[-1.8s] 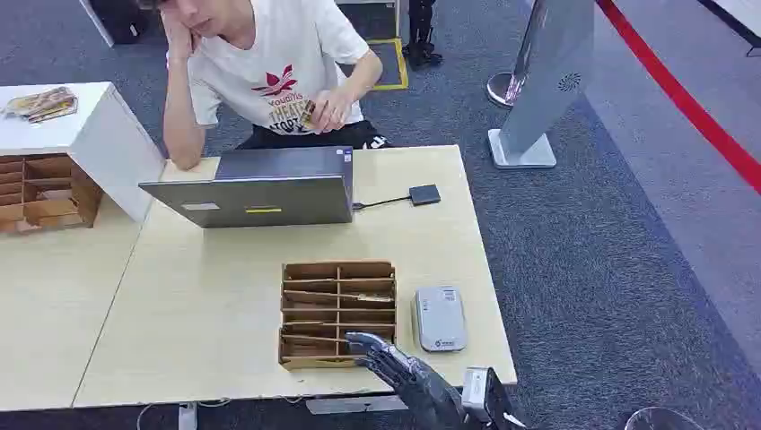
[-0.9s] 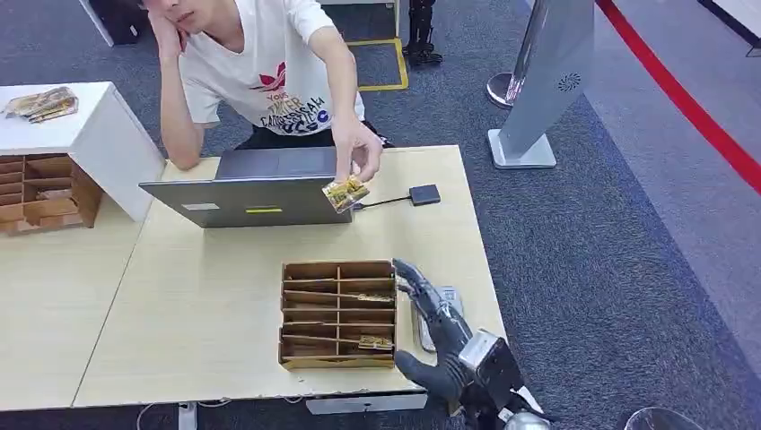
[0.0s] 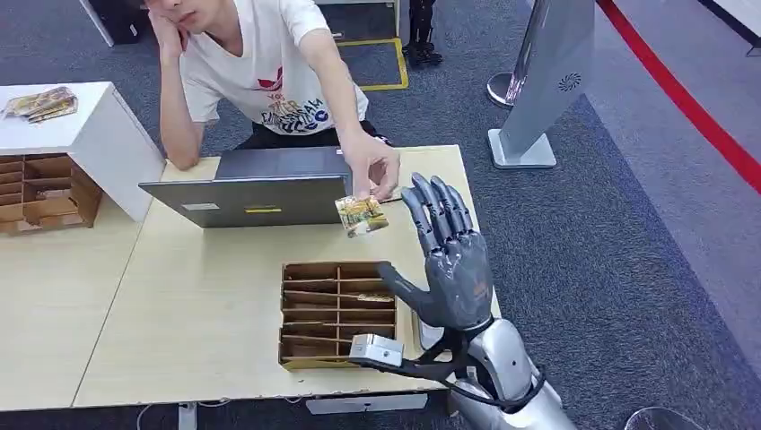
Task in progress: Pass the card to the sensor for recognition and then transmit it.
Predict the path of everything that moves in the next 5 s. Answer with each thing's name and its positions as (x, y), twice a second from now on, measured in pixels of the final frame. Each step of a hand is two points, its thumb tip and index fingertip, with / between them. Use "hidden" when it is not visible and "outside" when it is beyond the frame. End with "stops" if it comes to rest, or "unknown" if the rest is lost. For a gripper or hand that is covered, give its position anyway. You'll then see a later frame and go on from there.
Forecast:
yellow printed card: (361, 215) (384, 223) hidden hidden (381, 254) (433, 276) (452, 311) (438, 317) (430, 306) (430, 300) (438, 300)
robot hand: (382, 267)/(404, 191) (386, 240)/(377, 176) (384, 228)/(374, 205) (378, 239)/(373, 226) (396, 251)/(398, 239) (448, 274)/(451, 262) (465, 311)/(468, 298) (449, 316)/(451, 302) (442, 306)/(440, 292) (440, 298)/(438, 284) (446, 300)/(445, 286)
human hand on the left: (187, 34)/(153, 5) (188, 37)/(156, 7) (188, 37)/(156, 7) (195, 38)/(166, 10) (205, 43)/(186, 21) (212, 50)/(201, 31) (207, 51)/(190, 23) (205, 48)/(186, 20) stops
human hand on the right: (361, 197)/(379, 197) (378, 204)/(395, 200) (379, 202)/(397, 200) (372, 178)/(388, 179) (369, 165)/(382, 166) (373, 172)/(386, 171) (373, 172)/(385, 171) (372, 175)/(384, 173) (370, 176)/(382, 176) (368, 177)/(380, 182) (370, 178)/(389, 181)

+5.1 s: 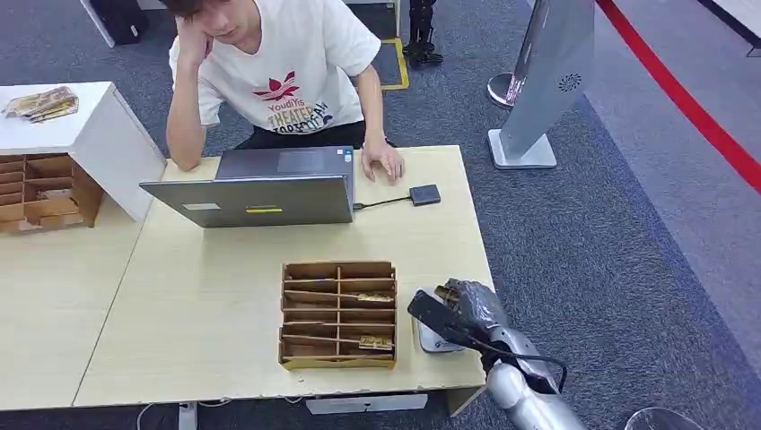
human hand on the right: (370, 178)/(391, 181) (369, 180)/(382, 184) (368, 180)/(379, 184) (369, 179)/(386, 182) (370, 180)/(385, 183) (370, 180)/(382, 186) (370, 181)/(380, 186) (370, 181)/(380, 186) (370, 181)/(380, 186) (378, 156)/(398, 155) (389, 146)/(408, 145)

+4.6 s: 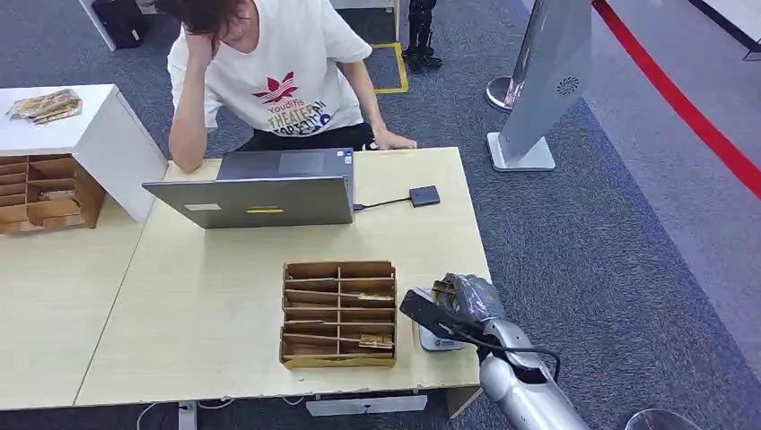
yellow printed card: (438, 295) (438, 295) (438, 295) (452, 282) (492, 242) (450, 212) (416, 142) (407, 116) (394, 113) (378, 143) (376, 159)
robot hand: (446, 296)/(445, 282) (446, 296)/(445, 282) (446, 296)/(445, 282) (458, 283)/(459, 270) (505, 244)/(508, 232) (463, 213)/(465, 199) (422, 144)/(427, 129) (412, 118)/(417, 101) (399, 123)/(401, 86) (358, 183)/(377, 102) (353, 232)/(379, 143)
human hand on the left: (218, 45)/(199, 26) (215, 46)/(197, 26) (213, 46)/(195, 25) (207, 50)/(188, 25) (207, 48)/(188, 23) (216, 49)/(200, 23) (206, 49)/(192, 25) (197, 49)/(188, 29) (256, 102)/(249, 103) (213, 145)/(203, 150) (223, 143)/(214, 149)
human hand on the right: (380, 150)/(402, 147) (391, 146)/(409, 144) (402, 141)/(416, 141) (373, 173)/(385, 176) (388, 147)/(400, 153) (379, 142)/(391, 143) (410, 119)/(419, 119) (394, 119)/(407, 115) (396, 118)/(409, 124) (391, 134)/(405, 138) (388, 147)/(401, 148)

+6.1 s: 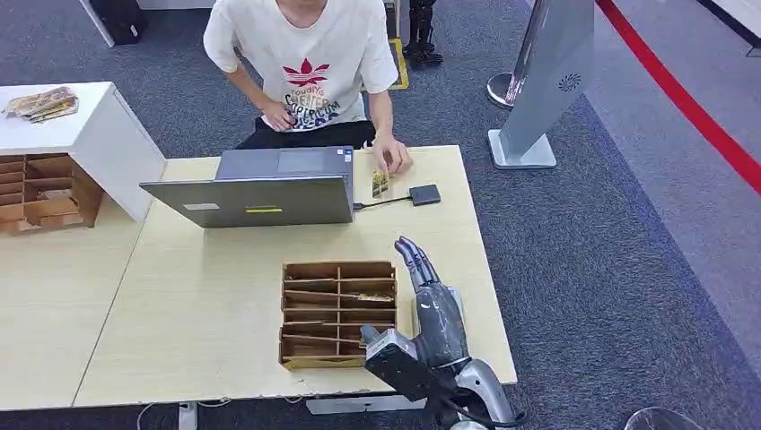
robot hand: (364, 329)/(397, 244) (372, 318)/(386, 260) (379, 311)/(377, 287) (376, 312)/(371, 296) (370, 314)/(365, 291) (367, 317)/(363, 284) (368, 315)/(365, 286) (370, 305)/(368, 292) (372, 302)/(370, 290) (375, 302)/(373, 288) (378, 302)/(375, 288)
human hand on the left: (291, 119)/(287, 128) (284, 126)/(283, 140) (295, 134)/(292, 153) (299, 136)/(296, 160) (296, 134)/(294, 158) (296, 135)/(294, 161) (302, 133)/(301, 159) (302, 133)/(303, 157) (284, 134)/(283, 153) (258, 138)/(252, 150) (256, 140)/(250, 151)
human hand on the right: (384, 173)/(394, 170) (366, 159)/(377, 158) (376, 147)/(373, 148) (387, 145)/(374, 147) (386, 143)/(373, 147) stops

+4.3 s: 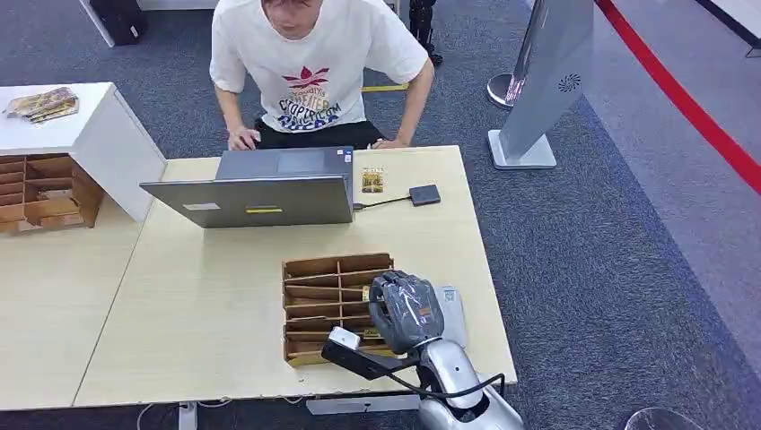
yellow printed card: (376, 293) (377, 294) (377, 294) (379, 296) (379, 293) (379, 278) (411, 241) (414, 192) (392, 136) (380, 115) (393, 145)
robot hand: (373, 302)/(372, 289) (377, 302)/(374, 288) (380, 302)/(376, 288) (382, 302)/(378, 289) (382, 299)/(379, 287) (380, 282)/(382, 271) (424, 252)/(422, 242) (424, 200)/(421, 191) (394, 140)/(390, 131) (369, 147)/(350, 121) (361, 238)/(300, 178)
human hand on the right: (382, 143)/(370, 147) (381, 142)/(369, 147) (381, 142)/(369, 147) (380, 141)/(369, 147) (380, 141)/(369, 147) (380, 141)/(369, 147) (380, 141)/(368, 147) (373, 127)/(375, 146) (370, 106)/(384, 130) (380, 107)/(391, 118) (392, 137)/(402, 142)

